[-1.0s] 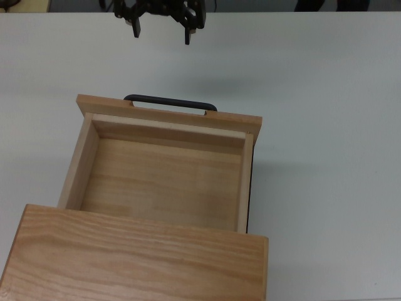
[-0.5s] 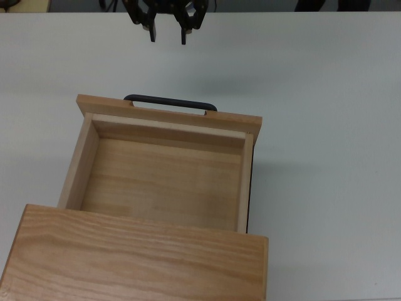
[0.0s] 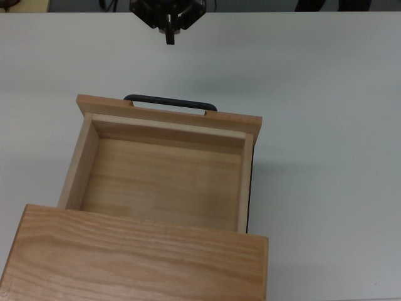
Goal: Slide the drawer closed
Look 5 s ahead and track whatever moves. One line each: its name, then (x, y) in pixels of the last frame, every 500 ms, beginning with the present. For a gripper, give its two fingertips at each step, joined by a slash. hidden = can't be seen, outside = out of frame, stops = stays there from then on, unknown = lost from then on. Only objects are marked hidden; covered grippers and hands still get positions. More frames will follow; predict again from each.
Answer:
wooden drawer with black handle: (162, 171) (162, 171) (162, 171) (158, 194) (153, 224) (144, 273) (143, 281) (142, 284) stops
gripper: (170, 42)/(173, 42) (173, 68)/(173, 68) (175, 106)/(175, 106) (160, 142)/(161, 142) (155, 174)/(155, 174) (141, 190)/(142, 190) (134, 200)/(135, 200) (134, 198)/(134, 198) (138, 131)/(138, 131) (141, 42)/(141, 42) (145, 36)/(148, 36)

